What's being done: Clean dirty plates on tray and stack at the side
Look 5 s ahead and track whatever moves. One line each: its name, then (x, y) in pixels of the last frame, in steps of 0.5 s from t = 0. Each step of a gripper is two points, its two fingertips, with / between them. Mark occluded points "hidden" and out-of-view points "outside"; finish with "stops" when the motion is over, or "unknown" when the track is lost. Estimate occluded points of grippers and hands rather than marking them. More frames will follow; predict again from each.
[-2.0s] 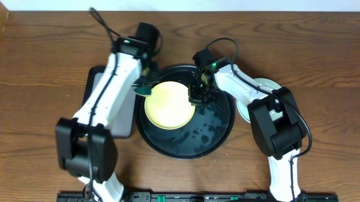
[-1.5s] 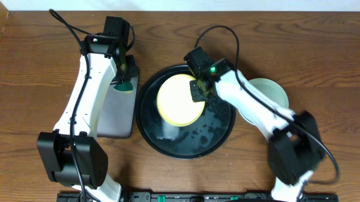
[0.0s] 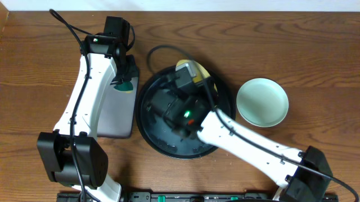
yellow plate: (197, 80) (222, 81) (246, 82) (263, 100) stops
green and yellow sponge: (124, 84) (124, 84) (124, 84) (124, 84) (118, 89) (113, 97) (117, 104) stops
robot's left gripper: (121, 77)/(122, 77) (121, 77)/(122, 77) (121, 77)/(122, 77) (121, 77)/(122, 77) (117, 84)/(118, 84) (112, 95)/(114, 94) (110, 102)/(124, 99) (103, 68)/(123, 62) stops
robot's right gripper: (212, 79)/(212, 79) (213, 84)/(213, 84) (274, 82)/(274, 82) (292, 107)/(292, 107) (280, 100)/(292, 105) (249, 87)/(268, 90) (245, 91)/(267, 93) (265, 55)/(300, 57) (288, 67)/(330, 67) (294, 70)/(339, 69) (275, 100)/(312, 96)

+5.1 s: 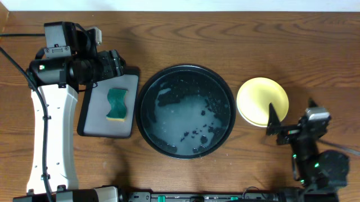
robot's left gripper: (104, 69)/(124, 63) (104, 69)/(124, 63) (104, 69)/(124, 63) (104, 69)/(124, 63) (101, 69)/(122, 63) (109, 73)/(132, 78) (113, 105)/(135, 111) (110, 113)/(132, 118) (107, 113)/(130, 117) stops
robot's right gripper: (271, 103)/(307, 99) (262, 115)/(294, 110) (258, 117)/(289, 112) stops

